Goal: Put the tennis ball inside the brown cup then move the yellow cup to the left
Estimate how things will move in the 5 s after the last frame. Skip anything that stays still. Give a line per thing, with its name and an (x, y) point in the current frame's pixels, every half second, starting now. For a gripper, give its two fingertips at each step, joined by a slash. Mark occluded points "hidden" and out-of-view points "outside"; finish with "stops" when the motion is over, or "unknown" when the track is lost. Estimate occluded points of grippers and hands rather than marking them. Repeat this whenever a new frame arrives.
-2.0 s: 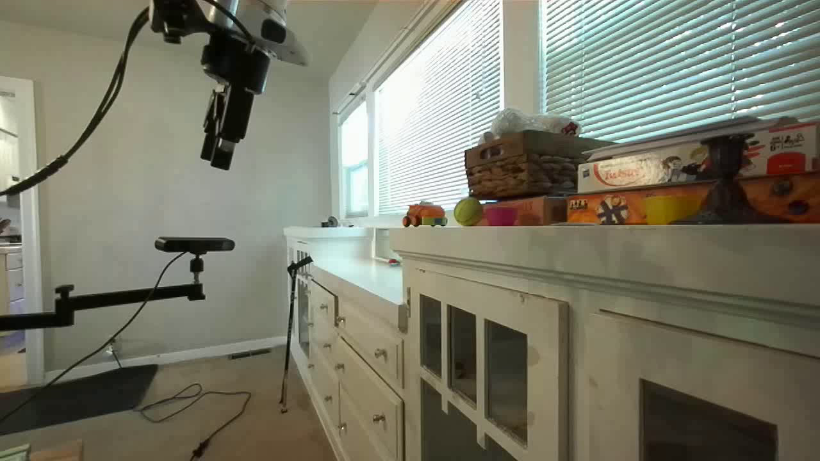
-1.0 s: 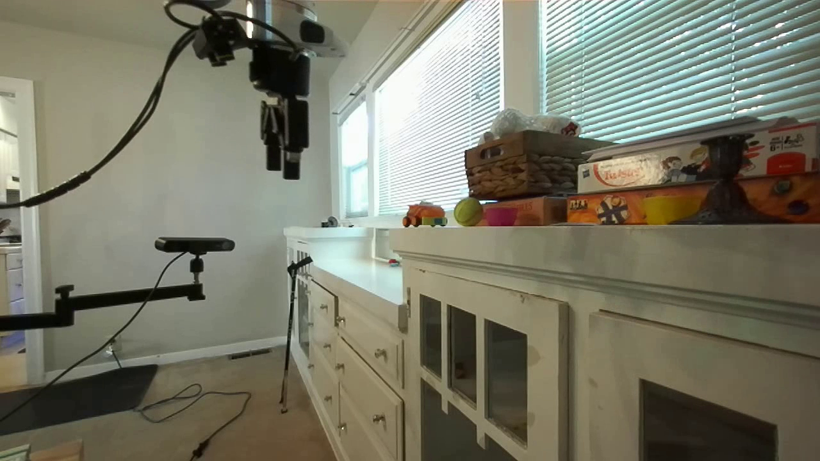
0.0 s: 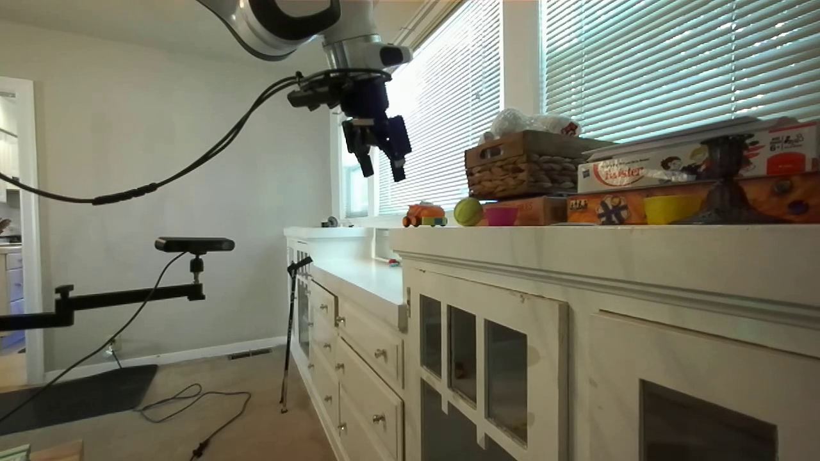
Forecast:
tennis ball: (469, 211) (469, 211) (469, 211) (469, 211) (469, 211) (469, 211) (468, 212) (467, 212) (464, 204) (458, 183) (470, 183)
gripper: (400, 180)/(371, 177) (421, 178)/(391, 177) (445, 188)/(413, 187) (468, 181)/(436, 182) (479, 182)/(446, 183) (486, 188)/(452, 192) (483, 199)/(449, 201) (475, 209)/(453, 210) (473, 206)/(452, 207) (465, 178)/(444, 181) (480, 170)/(457, 174)

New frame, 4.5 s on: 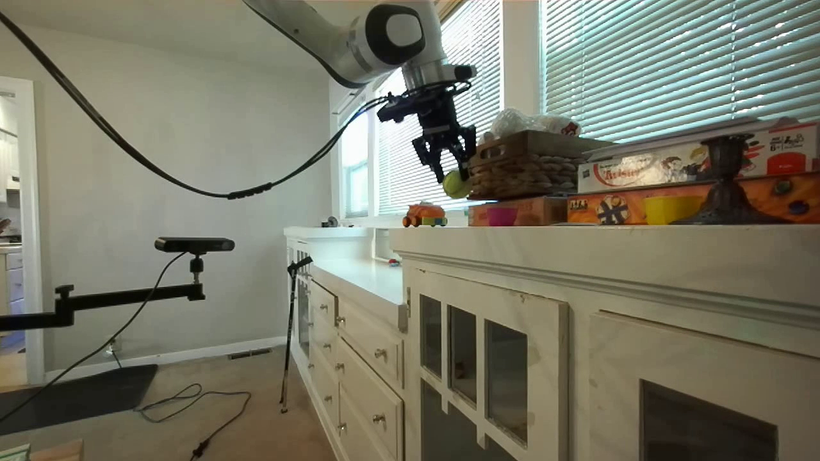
tennis ball: (457, 183) (469, 183) (481, 183) (492, 183) (494, 187) (496, 191) (501, 199) stops
gripper: (465, 180)/(444, 182) (479, 170)/(456, 173) (491, 175)/(468, 178) (500, 178)/(476, 182) (502, 187)/(478, 189) (504, 188)/(480, 191) (512, 184)/(478, 188) (515, 181)/(476, 186) (514, 172)/(475, 178) (507, 140)/(467, 149) (515, 112)/(473, 126)

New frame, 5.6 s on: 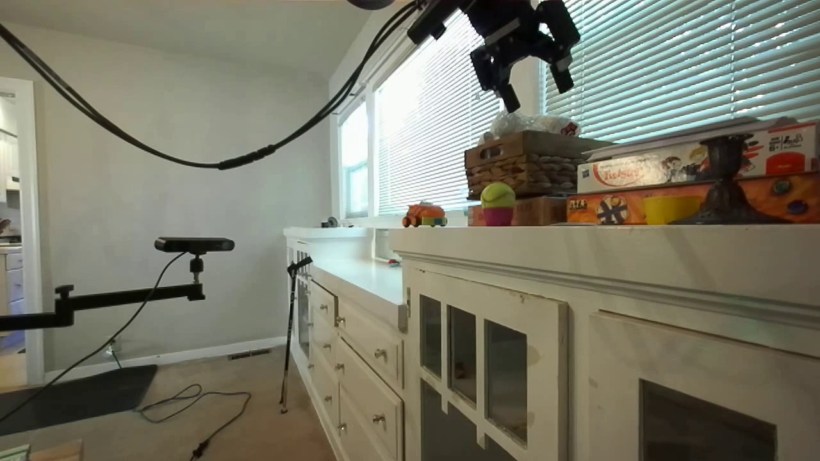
gripper: (567, 89)/(518, 109) (596, 92)/(543, 112) (608, 129)/(554, 144) (632, 152)/(574, 165) (653, 164)/(591, 174) (671, 169)/(607, 177) (688, 180)/(621, 188) (700, 179)/(631, 188) (700, 179)/(630, 188) (694, 183)/(631, 190) (682, 182)/(654, 186)

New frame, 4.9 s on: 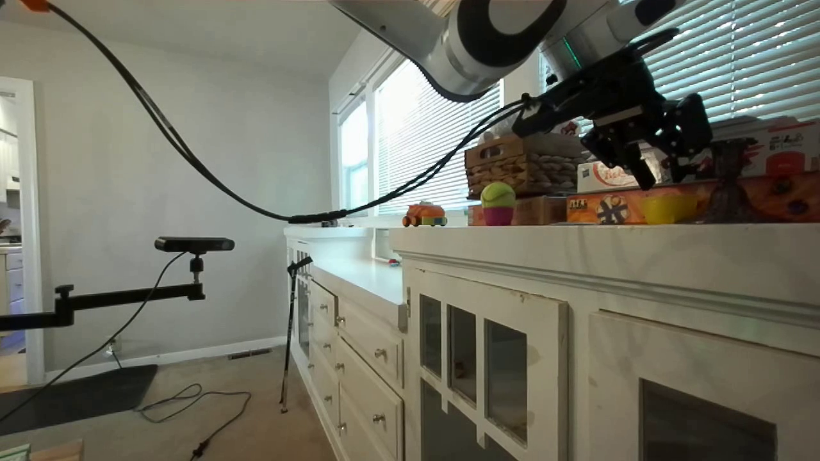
yellow cup: (669, 209) (667, 210) (673, 204) (651, 188) (629, 172) (593, 161) (544, 173) (532, 188) (535, 198) (536, 212) (536, 214)
gripper: (683, 182)/(650, 187) (683, 193)/(640, 197) (678, 208)/(614, 212) (660, 217)/(628, 217) (636, 192)/(632, 192) (577, 164)/(573, 164) (529, 177)/(526, 177) (522, 193)/(519, 193) (525, 205)/(522, 205) (528, 207)/(517, 208) (542, 198)/(504, 201)

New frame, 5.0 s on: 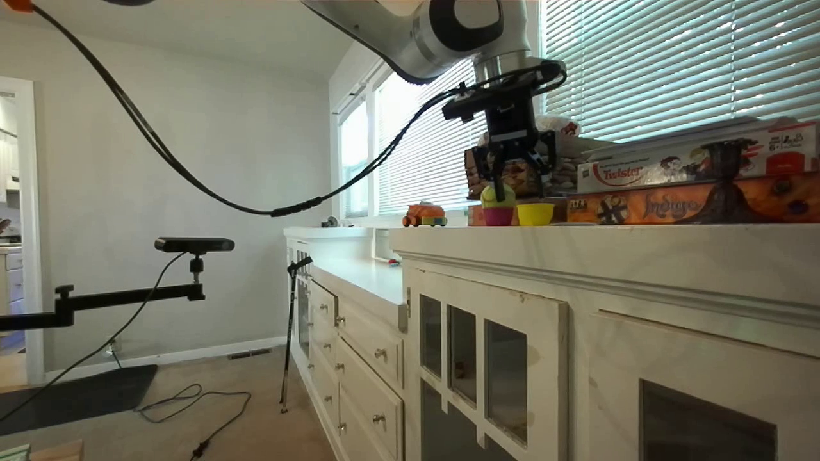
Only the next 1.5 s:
gripper: (542, 198)/(504, 201) (536, 134)/(486, 146) (501, 93)/(453, 109) (482, 109)/(439, 123)

